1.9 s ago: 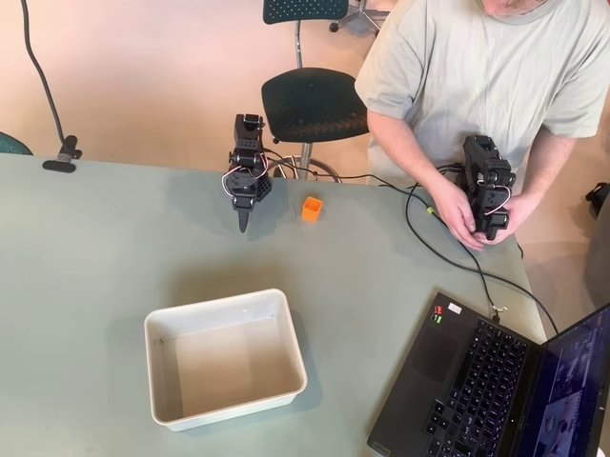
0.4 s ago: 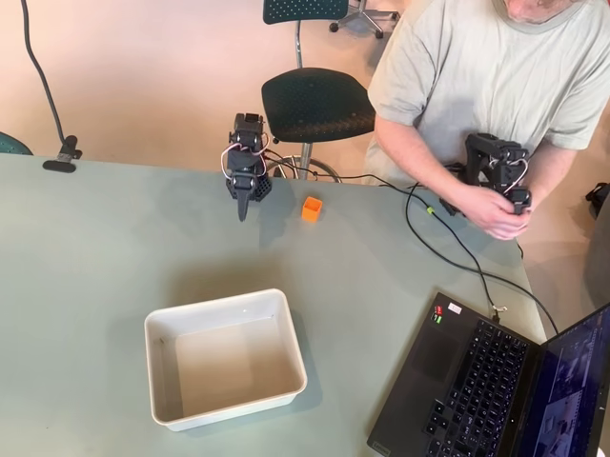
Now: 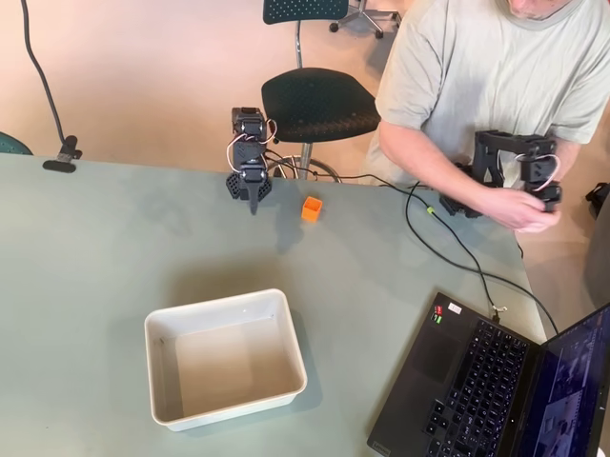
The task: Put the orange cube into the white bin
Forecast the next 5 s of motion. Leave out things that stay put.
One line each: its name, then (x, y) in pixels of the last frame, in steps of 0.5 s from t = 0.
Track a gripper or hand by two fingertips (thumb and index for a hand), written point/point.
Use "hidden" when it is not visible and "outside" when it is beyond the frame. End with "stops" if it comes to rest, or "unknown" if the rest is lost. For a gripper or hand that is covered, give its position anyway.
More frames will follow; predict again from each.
black robot gripper: (254, 211)/(254, 214) (293, 203)/(297, 205) (319, 186)/(326, 188) (316, 183)/(324, 184) (319, 189)/(327, 190) (313, 193)/(335, 197) (305, 196)/(331, 203) (297, 199)/(324, 209) (301, 200)/(328, 210) (298, 203)/(326, 215) (298, 204)/(320, 215)
hand on the left: (545, 207)/(559, 217) (574, 198)/(587, 205) (582, 182)/(592, 187) (574, 184)/(582, 188) (572, 190)/(581, 193) (564, 199)/(575, 200) (559, 204)/(569, 206) (554, 209)/(564, 211) (559, 210)/(569, 212) (557, 215)/(565, 217) (552, 215)/(560, 218)
hand on the right: (551, 203)/(536, 220) (552, 188)/(539, 199) (545, 178)/(532, 187) (539, 185)/(524, 192) (537, 192)/(522, 196) (525, 196)/(510, 198) (520, 199)/(505, 200) (518, 202)/(503, 202) (521, 204)/(505, 203) stops

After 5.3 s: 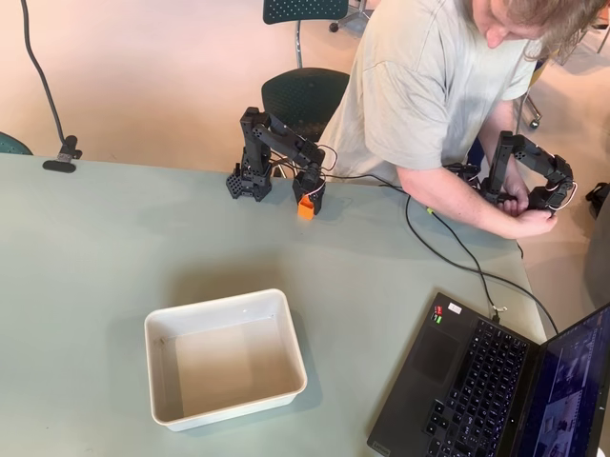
orange cube: (307, 208) (312, 209) (324, 221) (295, 235) (248, 260) (217, 295) (210, 333) (202, 364) (197, 368) stops
black robot gripper: (298, 205)/(316, 214) (304, 206)/(321, 216) (319, 219)/(333, 228) (292, 233)/(298, 242) (247, 256)/(247, 265) (218, 284)/(216, 294) (214, 293)/(212, 304) (211, 297)/(209, 310) (218, 258)/(216, 266) (222, 216)/(220, 219) (222, 208)/(219, 211)
hand on the left: (550, 214)/(557, 218) (560, 216)/(566, 220) (589, 224)/(596, 231) (585, 234)/(602, 243) (561, 257)/(583, 269) (543, 284)/(564, 301) (543, 289)/(565, 306) (546, 281)/(568, 298) (545, 238)/(563, 252) (532, 201)/(550, 213) (517, 197)/(534, 209)
hand on the right: (520, 208)/(505, 207) (528, 208)/(512, 208) (557, 214)/(541, 218) (578, 229)/(562, 237) (572, 256)/(555, 267) (553, 285)/(536, 298) (550, 289)/(531, 305) (551, 281)/(532, 298) (552, 237)/(535, 252) (543, 203)/(526, 219) (528, 202)/(512, 217)

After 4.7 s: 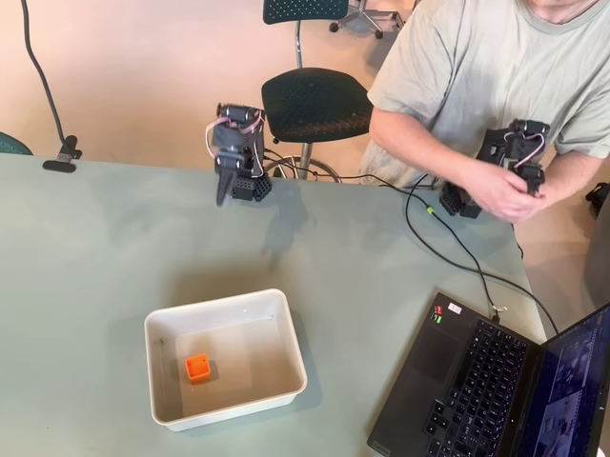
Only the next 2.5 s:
black robot gripper: (221, 205)/(219, 207) (222, 211)/(219, 213) (223, 220)/(221, 223) (225, 225)/(224, 228) stops
hand on the left: (526, 188)/(545, 200) (510, 204)/(527, 216) (498, 219)/(512, 232) (493, 226)/(505, 237) (488, 226)/(501, 238) (485, 226)/(504, 248)
hand on the right: (539, 192)/(521, 209) (522, 209)/(506, 222) (509, 222)/(494, 233) (504, 227)/(491, 239) (500, 227)/(486, 237) (497, 228)/(480, 239)

